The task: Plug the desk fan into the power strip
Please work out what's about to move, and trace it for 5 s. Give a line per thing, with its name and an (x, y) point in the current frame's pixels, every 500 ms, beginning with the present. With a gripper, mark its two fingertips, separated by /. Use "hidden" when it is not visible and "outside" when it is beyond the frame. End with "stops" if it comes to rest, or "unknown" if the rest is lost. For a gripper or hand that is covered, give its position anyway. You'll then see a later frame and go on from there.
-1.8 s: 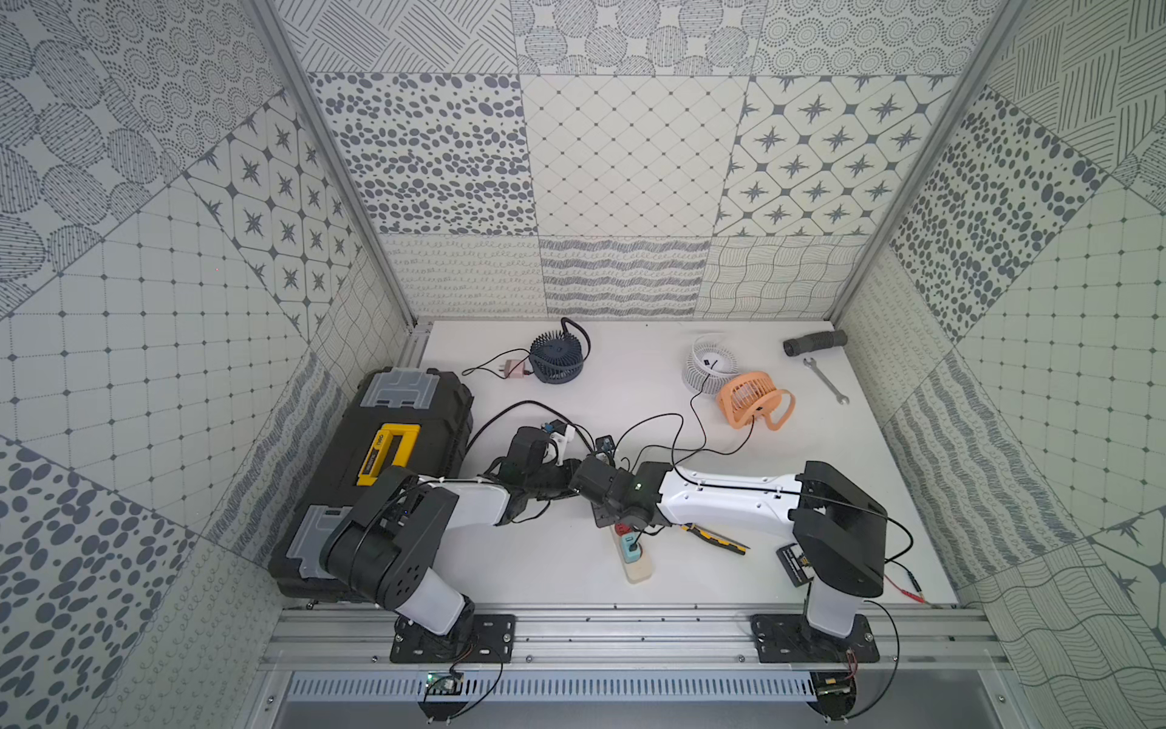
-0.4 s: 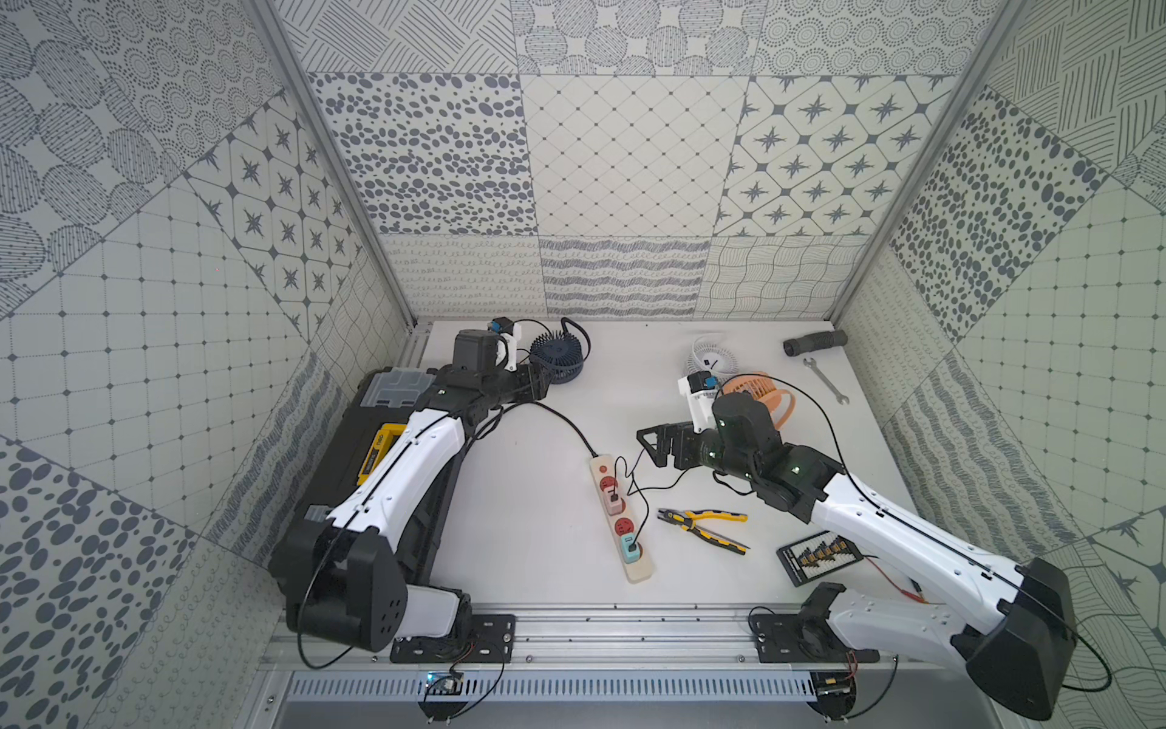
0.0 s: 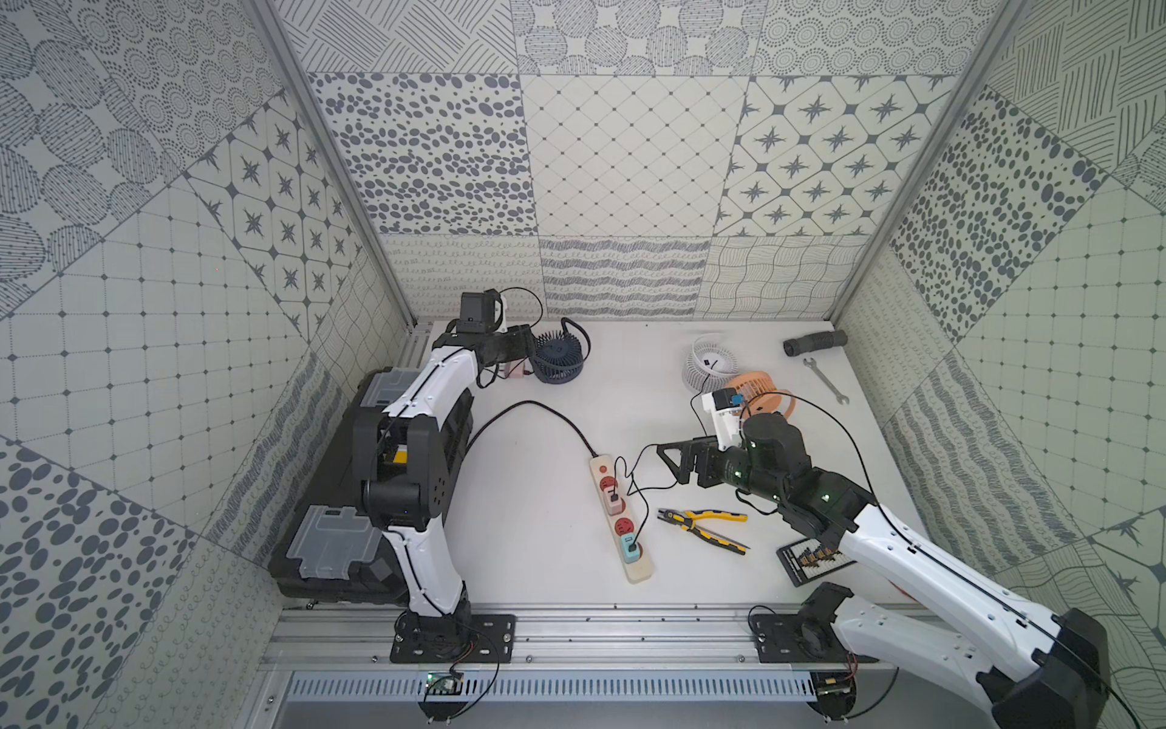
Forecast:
pink plug adapter: (516, 368) (516, 368) (516, 368) (516, 370) (516, 371) (515, 374) (514, 375) (512, 381) hidden (557, 391) (590, 401)
left gripper: (532, 352)/(528, 335) (521, 344)/(517, 328) (521, 352)/(517, 337) (527, 362)/(525, 346) (526, 368)/(524, 353) (524, 372)/(523, 357) (523, 374)/(523, 359) (521, 379)/(521, 365) (522, 384)/(520, 369) (563, 397)/(563, 383) (598, 408)/(603, 392)
right gripper: (681, 481)/(658, 448) (687, 487)/(661, 452) (687, 487)/(661, 454) (687, 488)/(661, 455) (687, 488)/(661, 456) (687, 488)/(661, 456) (687, 488)/(661, 456) (687, 488)/(661, 455) (681, 484)/(657, 451) (648, 471)/(621, 438) (618, 474)/(594, 434)

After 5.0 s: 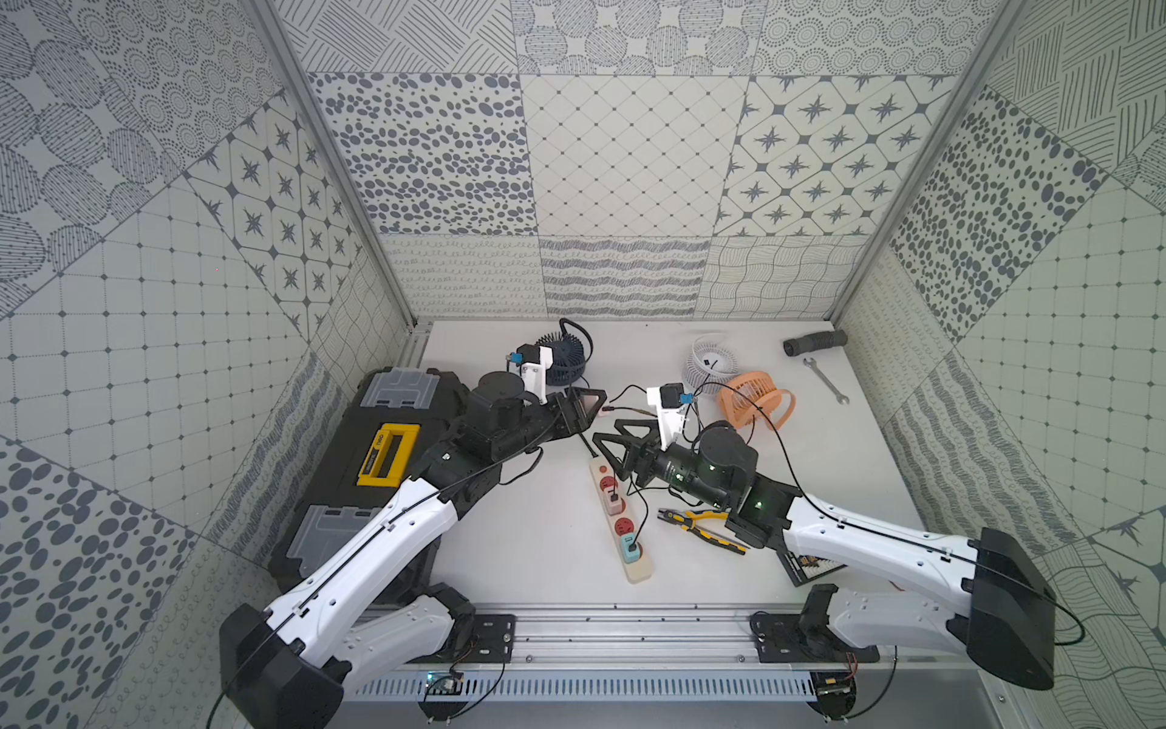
pink plug adapter: (590, 401) (598, 403) (598, 401) (614, 399) (619, 406) (614, 415) (614, 423) (619, 435) (623, 443) stops
left gripper: (598, 408)/(603, 392) (603, 412)/(610, 394) (601, 412)/(609, 392) (592, 421)/(601, 392) (587, 472)/(614, 432) (587, 476)/(622, 441) (583, 472)/(616, 441) (582, 480)/(616, 452) (583, 485)/(618, 459) (583, 487)/(617, 462) (576, 490)/(608, 456)
right gripper: (618, 474)/(594, 434) (616, 448)/(603, 414) (610, 430)/(605, 406) (610, 412)/(623, 403) (623, 416)/(632, 406) (618, 423)/(627, 415) (618, 426)/(627, 417) (624, 437)/(631, 426) stops

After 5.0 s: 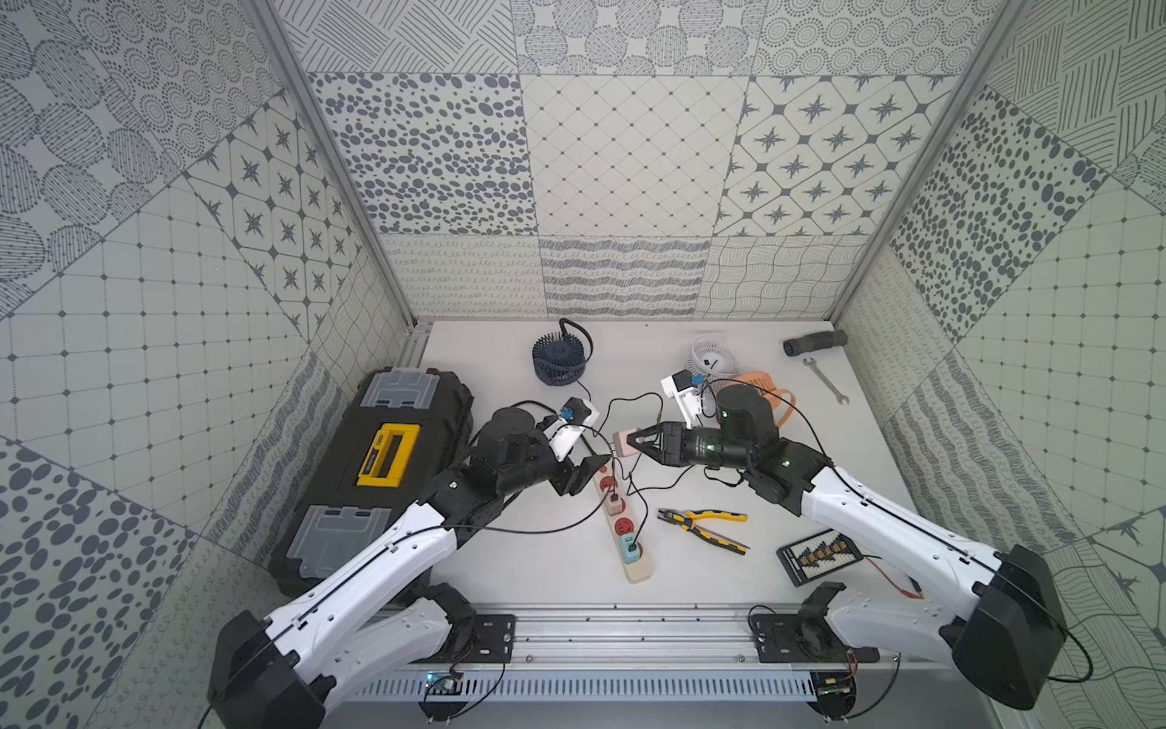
pink plug adapter: (627, 443) (601, 443) hidden hidden hidden hidden hidden hidden hidden hidden hidden
left gripper: (576, 490)/(609, 456) (570, 496)/(587, 469) stops
right gripper: (627, 445)/(634, 434) (599, 452)/(598, 438) (596, 469)/(591, 451) (600, 480)/(592, 463) (601, 483)/(594, 467) (601, 485)/(594, 469) (600, 490)/(592, 473) (599, 494)/(592, 477) stops

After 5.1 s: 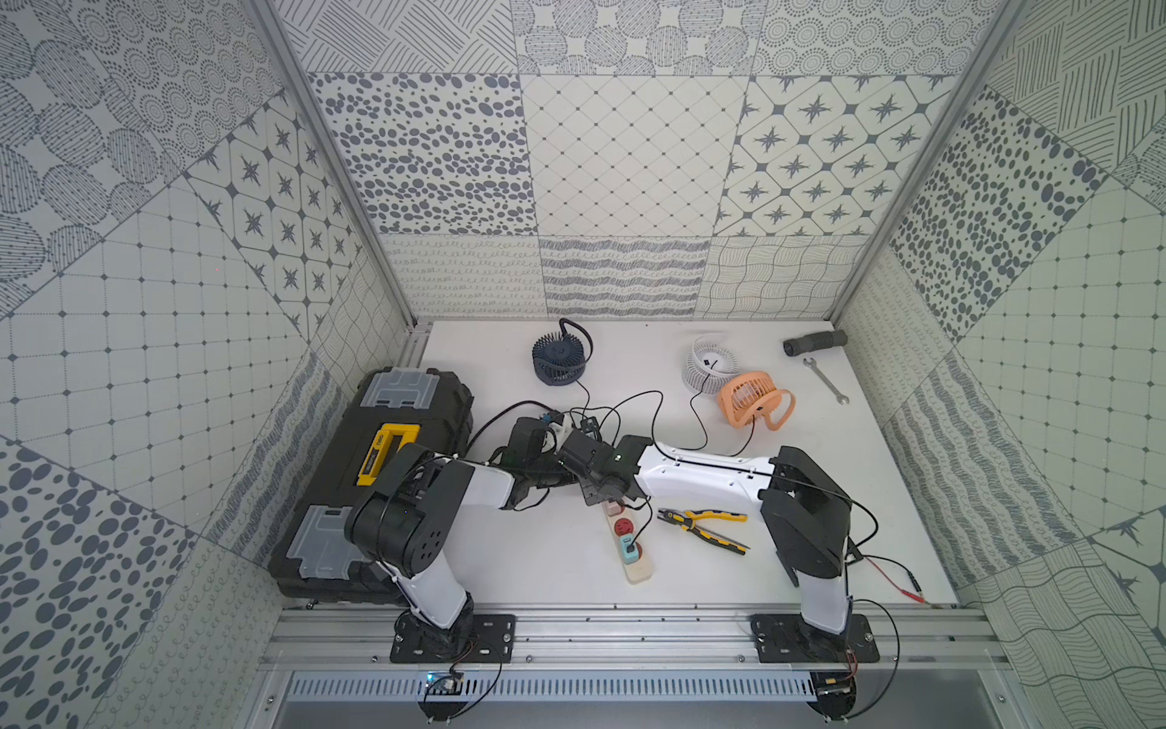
right gripper: (596, 499)/(588, 483) (598, 498)/(590, 481) (596, 498)/(589, 481) (594, 491)/(587, 475) (594, 488)/(587, 471) (594, 493)/(587, 476) (594, 497)/(587, 481) (594, 500)/(587, 483) (594, 501)/(587, 485) (588, 511)/(581, 488) (615, 518)/(604, 481)

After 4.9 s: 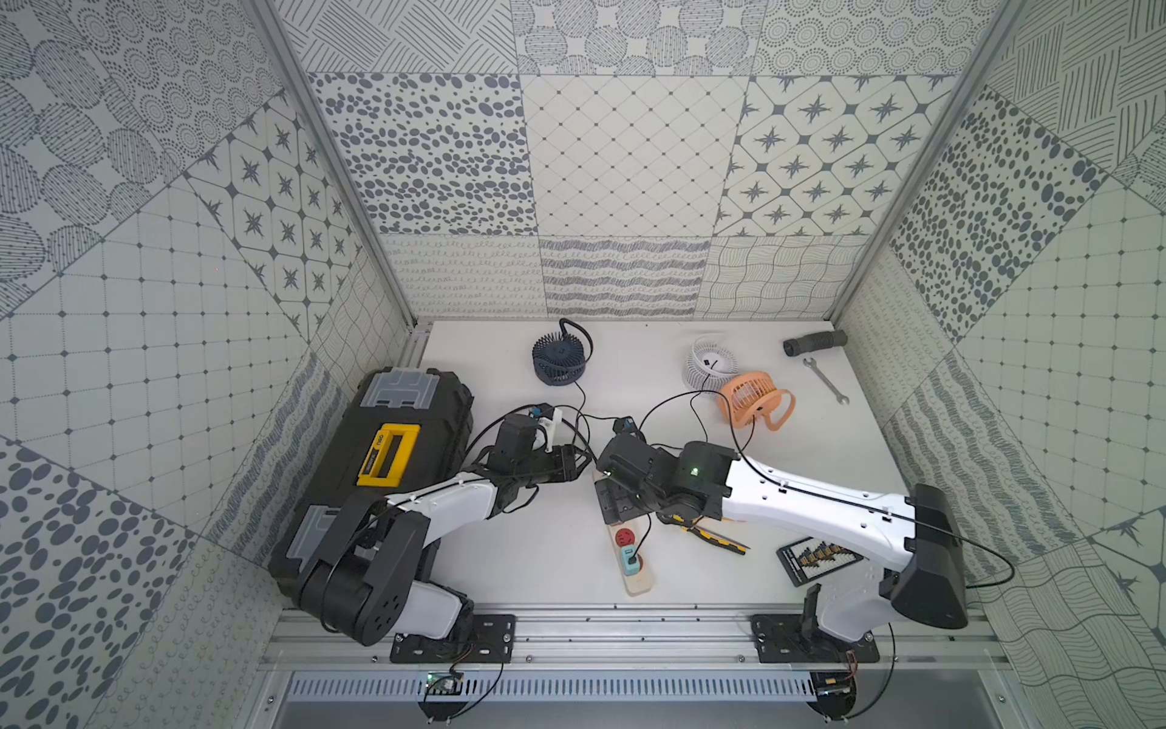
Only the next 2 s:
left gripper: (576, 479)/(590, 456) (559, 499)/(574, 470) (550, 479)/(552, 445) (537, 464)/(538, 430) (528, 459)/(529, 426)
right gripper: (609, 521)/(598, 485) (656, 494)/(647, 459) (776, 472)/(767, 434) (775, 469)/(770, 434) (761, 467)/(754, 431)

